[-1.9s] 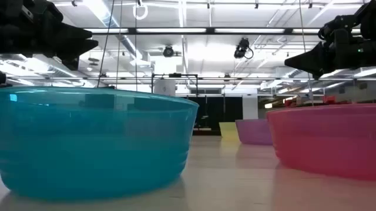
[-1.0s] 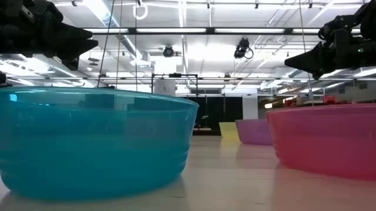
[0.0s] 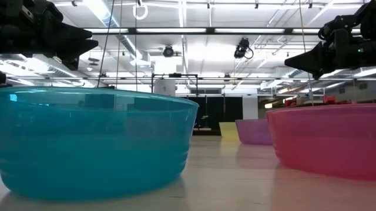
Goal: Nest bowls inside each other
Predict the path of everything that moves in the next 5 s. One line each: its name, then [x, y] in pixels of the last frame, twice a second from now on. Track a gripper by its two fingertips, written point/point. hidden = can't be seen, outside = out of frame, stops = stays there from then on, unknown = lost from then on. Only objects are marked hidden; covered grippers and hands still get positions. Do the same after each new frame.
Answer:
robot's left gripper: [98, 44]/[92, 36] [98, 40]/[92, 33] [97, 28]/[91, 20] [95, 15]/[89, 7] [98, 20]/[94, 12] [101, 40]/[101, 34] [102, 46]/[102, 41] [102, 54]/[102, 49] stops
robot's right gripper: [285, 63]/[284, 64] [285, 63]/[284, 64] [285, 63]/[284, 64] [284, 55]/[284, 57] [287, 34]/[286, 36] [264, 46]/[265, 48] [257, 91]/[261, 92] [253, 119]/[257, 119] [247, 123]/[251, 123] [250, 134]/[255, 134] [251, 135]/[252, 135]

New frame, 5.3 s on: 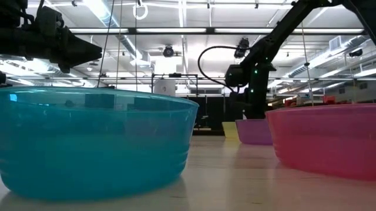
yellow bowl: [241, 130] [252, 100] [264, 82] [262, 98] [259, 115] [261, 126] [261, 129] stops
robot's left gripper: [102, 56]/[102, 51] [102, 55]/[102, 51] [102, 55]/[102, 52] [102, 54]/[102, 48] [102, 56]/[102, 49] [102, 59]/[102, 53] [102, 56]/[102, 49] [102, 57]/[103, 51] [110, 59]/[113, 54] [131, 84]/[136, 82] [147, 100]/[151, 98]
robot's right gripper: [252, 134]/[252, 134] [257, 104]/[257, 104] [268, 86]/[268, 86] [264, 109]/[264, 109] [264, 122]/[264, 122] [266, 118]/[267, 119] [266, 113]/[268, 114] [236, 92]/[238, 92] [233, 91]/[235, 92] [234, 89]/[235, 90] [235, 54]/[234, 56]

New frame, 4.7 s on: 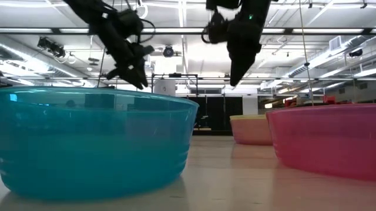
green bowl: hidden hidden hidden hidden hidden hidden hidden hidden [161, 88] [154, 99] [149, 117]
robot's left gripper: [144, 89]/[148, 87] [150, 109]/[155, 107] [157, 118]/[162, 116] [152, 120]/[158, 119] [154, 126]/[160, 125] [155, 132]/[159, 131] [157, 131]/[157, 131] [154, 120]/[154, 119] [152, 97]/[152, 97] [144, 98]/[144, 98] [138, 121]/[139, 121]
robot's right gripper: [233, 83]/[233, 84] [245, 22]/[244, 26] outside/[270, 0] outside/[271, 4] outside/[270, 4] outside/[270, 4] [274, 6]/[272, 10] [303, 72]/[302, 72] [325, 85]/[322, 84] [341, 78]/[336, 78] [340, 77]/[336, 77]

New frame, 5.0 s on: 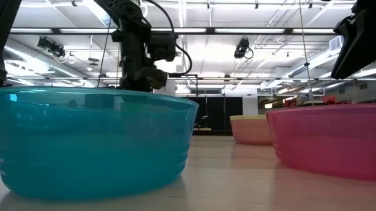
pink bowl: [341, 141] [341, 141] [341, 141] [341, 141] [341, 141] [341, 141] [341, 141] [345, 141] [360, 141] [363, 141] [339, 112]
robot's left gripper: [138, 121]/[139, 121] [151, 120]/[152, 119] [150, 120]/[152, 117] [140, 99]/[143, 96] [117, 90]/[118, 86] [104, 73]/[103, 66] [109, 72]/[108, 66] [110, 72]/[109, 66] [111, 72]/[110, 67] [113, 72]/[112, 67] [115, 72]/[115, 68]
robot's right gripper: [340, 77]/[336, 77] [338, 76]/[334, 76] [338, 76]/[334, 76] [342, 77]/[337, 78] [343, 75]/[338, 77] [332, 71]/[329, 77] [343, 84]/[342, 90] [375, 124]/[371, 127] [374, 144]/[370, 145] [353, 148]/[352, 148] [317, 116]/[317, 116]

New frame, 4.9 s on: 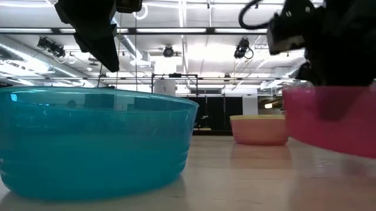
pink bowl: [350, 120] [295, 80] [266, 73] [245, 71] [253, 94] [260, 116] [258, 115] [256, 117] [256, 111] [258, 108] [259, 103]
robot's right gripper: [328, 127]/[327, 127] [278, 84]/[278, 84] [249, 63]/[249, 63] [249, 78]/[249, 78] [260, 102]/[260, 102] [266, 120]/[266, 120] [264, 119]/[266, 119] [257, 106]/[258, 107] [253, 96]/[254, 97] [263, 98]/[265, 99] [261, 91]/[262, 92]

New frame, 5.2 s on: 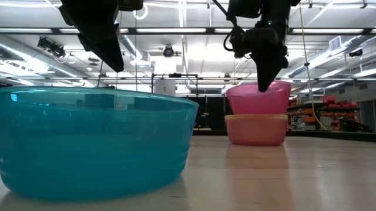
pink bowl: [259, 100] [257, 110] [254, 121] [253, 125] stops
blue bowl: [94, 142] [94, 142] [94, 142] [94, 142] [94, 142] [94, 142] [92, 141] [88, 139] [92, 138] [112, 126] [141, 80]
robot's left gripper: [120, 72]/[120, 68] [120, 72]/[120, 68] [121, 71]/[120, 68] [117, 75]/[116, 70] [96, 101]/[92, 95] [98, 105]/[95, 98] [94, 134]/[88, 128] [109, 144]/[107, 143] [121, 142]/[121, 142] [130, 139]/[130, 139] [164, 87]/[164, 87]
robot's right gripper: [261, 90]/[262, 91] [257, 94]/[258, 95] [255, 102]/[256, 103] [256, 96]/[257, 96] [280, 85]/[280, 86] [294, 77]/[293, 79] [291, 77]/[291, 79] [289, 77]/[288, 79] [285, 77]/[284, 78] [281, 77]/[280, 78] [292, 92]/[291, 92]

